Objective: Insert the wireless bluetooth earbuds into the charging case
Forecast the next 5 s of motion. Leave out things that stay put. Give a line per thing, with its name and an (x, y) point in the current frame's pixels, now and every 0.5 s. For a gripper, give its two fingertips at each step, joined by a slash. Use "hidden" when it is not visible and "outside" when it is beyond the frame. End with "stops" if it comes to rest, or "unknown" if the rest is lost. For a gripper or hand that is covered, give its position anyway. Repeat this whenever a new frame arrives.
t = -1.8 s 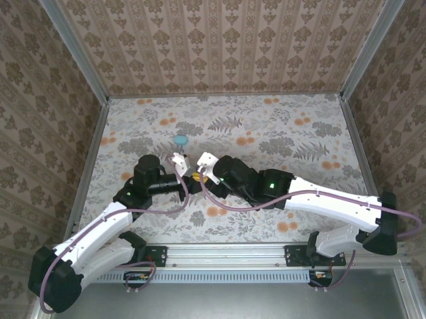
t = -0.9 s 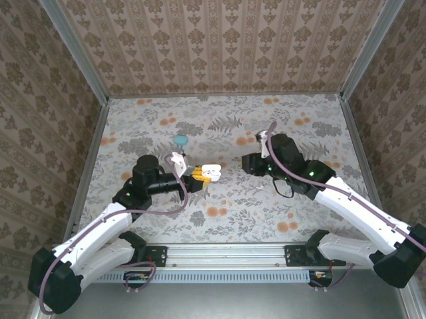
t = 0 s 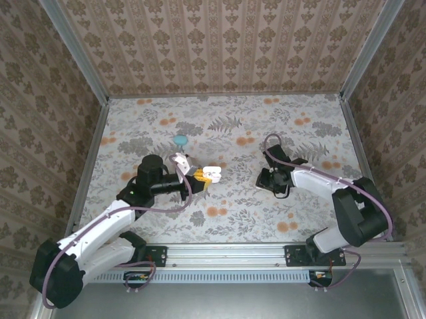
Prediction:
robot's right gripper: (260, 184)/(267, 187) (259, 185)/(265, 187) (260, 185)/(264, 186) (255, 176)/(258, 176) (247, 167)/(249, 166) (230, 171)/(232, 168) (228, 171)/(230, 168) (225, 171)/(226, 168) (224, 176)/(226, 173) (223, 178)/(224, 175) (222, 179)/(223, 175)

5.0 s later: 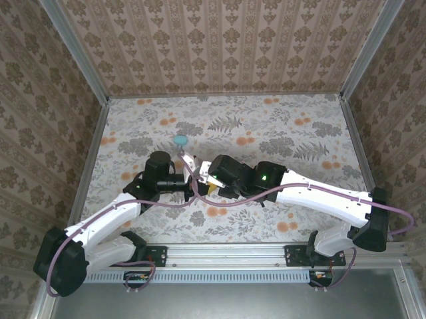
robot's right gripper: (222, 179)/(223, 175) (223, 181)/(224, 178) (222, 185)/(225, 175) (224, 184)/(230, 170) (231, 158)/(242, 150) (218, 159)/(226, 159) (215, 162)/(220, 163) (220, 162)/(226, 163) (218, 165)/(225, 167) (217, 168)/(223, 169) (221, 169)/(225, 168)

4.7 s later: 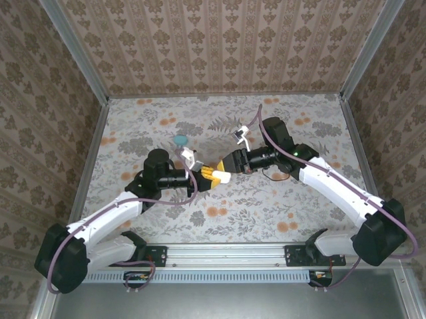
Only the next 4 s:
white charging case: (222, 177) (209, 168) (197, 159) (208, 178) (217, 186) stops
robot's left gripper: (218, 176)/(219, 179) (217, 174)/(218, 176) (195, 161)/(197, 162) (205, 185)/(207, 185) (210, 187)/(217, 187) (173, 171)/(192, 171) (133, 160)/(156, 159) (126, 157)/(150, 157) (128, 152)/(151, 151)
robot's right gripper: (218, 169)/(223, 170) (224, 165)/(229, 164) (245, 168)/(257, 169) (257, 177)/(274, 178) (282, 173)/(307, 179) (295, 166)/(320, 170) (294, 159)/(319, 162) (292, 149)/(316, 152) (290, 148)/(313, 150)

